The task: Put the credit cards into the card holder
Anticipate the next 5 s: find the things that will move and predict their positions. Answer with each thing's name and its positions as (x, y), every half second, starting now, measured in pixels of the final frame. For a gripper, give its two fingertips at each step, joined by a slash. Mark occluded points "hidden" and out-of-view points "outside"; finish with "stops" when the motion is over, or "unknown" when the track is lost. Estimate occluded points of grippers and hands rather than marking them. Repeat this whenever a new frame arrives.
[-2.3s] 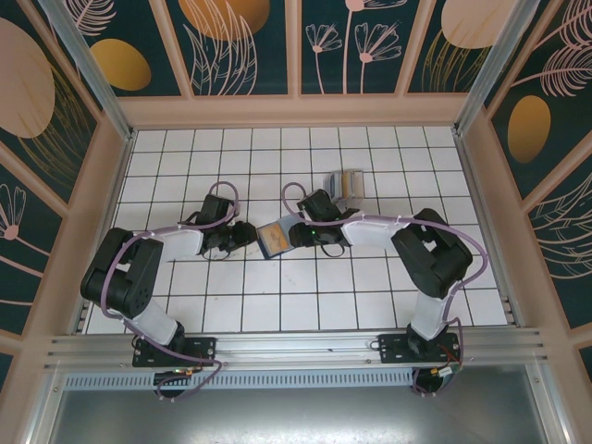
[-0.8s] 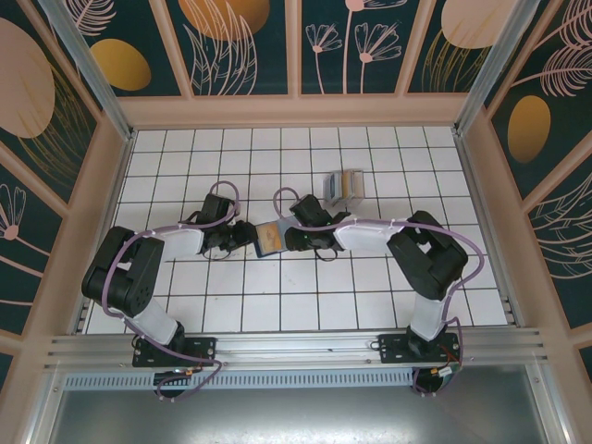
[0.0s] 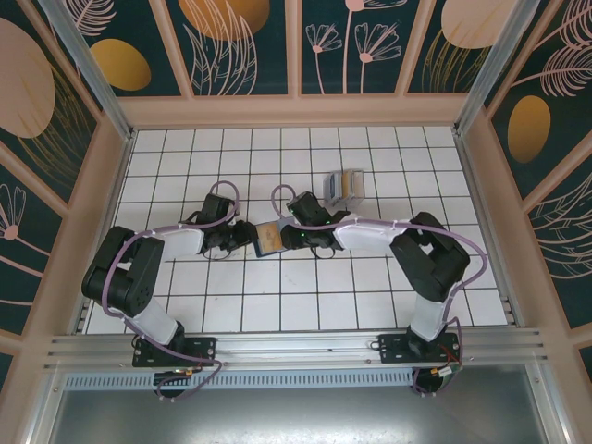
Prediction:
robot's right gripper: (286, 238)/(295, 237) (292, 238)/(302, 237) (294, 237)/(305, 236) (296, 240)/(307, 239) (294, 241)/(302, 240) (292, 242)/(303, 240) (290, 241)/(301, 239) (288, 238)/(300, 236) (282, 241)/(293, 239) (278, 239)/(284, 239) (273, 236)/(279, 236)

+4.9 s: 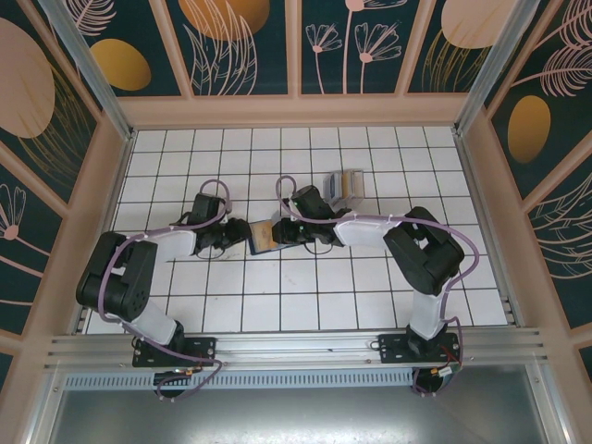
robot's right gripper: (274, 236)/(279, 236) (259, 238)/(267, 238) (271, 217)/(282, 215) (336, 180)/(349, 182) (346, 186)/(361, 187) (353, 181)/(363, 182) (355, 182)/(365, 183) (358, 181)/(367, 182) (353, 181)/(362, 182) (359, 184)/(360, 184) (364, 175)/(364, 175)

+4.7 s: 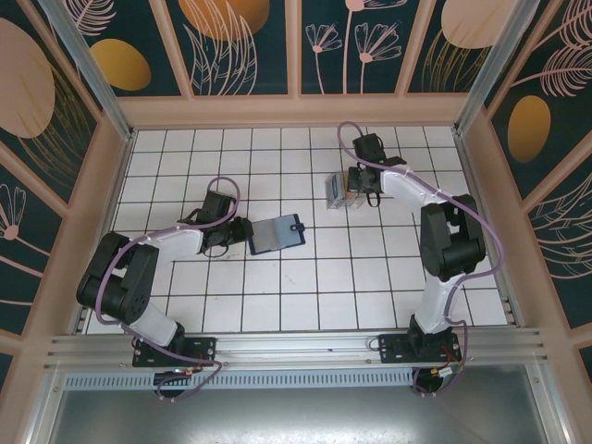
gold credit card: (351, 185) (322, 194) (295, 214) (283, 233) (275, 234) (270, 235) (266, 235) stops
robot's right gripper: (361, 183)/(361, 183) (343, 174)/(344, 174) (295, 227)/(295, 228) (291, 233)/(291, 233) (282, 233)/(282, 233) (279, 238)/(279, 238) (277, 238)/(277, 238) (269, 237)/(269, 238) (273, 235)/(280, 238) (271, 235)/(276, 236) (291, 217)/(304, 215)

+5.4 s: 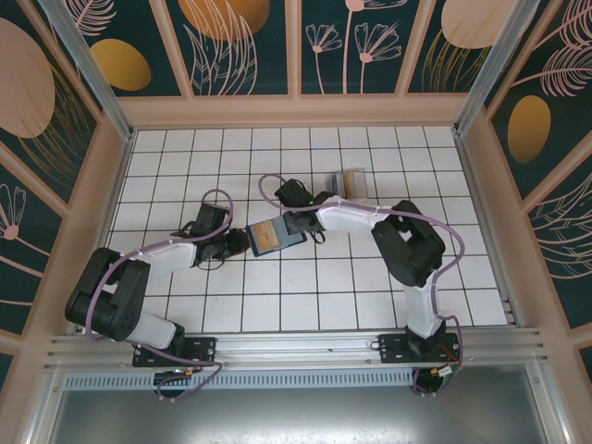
dark blue card holder: (277, 235) (277, 234) (271, 235) (263, 236) (255, 237) (253, 239) (254, 238) (256, 230) stops
gold credit card: (265, 236) (265, 236) (262, 236) (259, 237) (249, 238) (241, 238) (242, 238) (248, 218) hidden hidden hidden
robot's left gripper: (240, 245)/(247, 243) (240, 247)/(247, 244) (241, 247)/(248, 245) (252, 242)/(260, 238) (247, 231)/(254, 228) (225, 246)/(235, 240) (227, 245)/(238, 239) (242, 223)/(250, 219) (255, 233)/(262, 230) (244, 227)/(251, 224) (246, 234)/(251, 231)
robot's right gripper: (294, 223)/(311, 218) (288, 226)/(305, 220) (302, 225)/(311, 222) (300, 231)/(302, 230) (286, 233)/(287, 233) (284, 233)/(285, 233) (281, 234)/(282, 234) (274, 235)/(275, 235) (276, 238)/(280, 239) (274, 230)/(278, 231) (275, 229)/(276, 230)

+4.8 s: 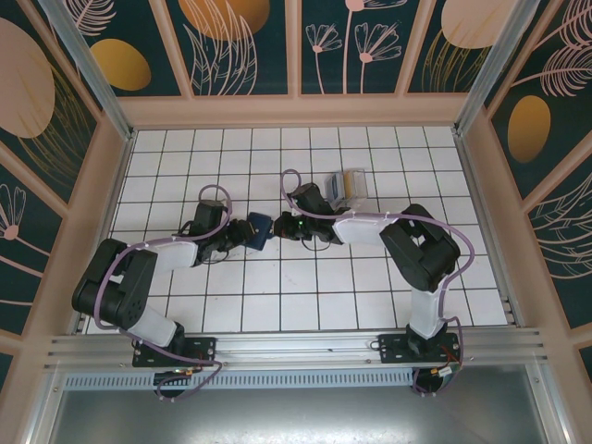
robot's right gripper: (275, 230)/(276, 230) (268, 223)/(269, 223) (268, 220)/(269, 220) (267, 220)/(268, 220) (268, 219)/(269, 219) (268, 219)/(269, 219) (263, 223)/(265, 223) stops

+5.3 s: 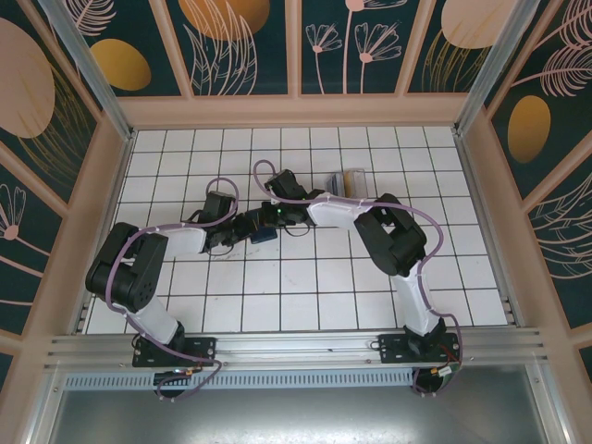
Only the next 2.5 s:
robot's left gripper: (248, 231)/(252, 228) (248, 231)/(252, 228) (223, 209)/(236, 202) (181, 182)/(210, 174) (167, 214)/(202, 212) (163, 202)/(197, 199)
robot's right gripper: (262, 220)/(263, 220) (263, 222)/(264, 222) (267, 207)/(282, 206) (368, 183)/(403, 185) (417, 214)/(450, 223) (407, 208)/(437, 215)

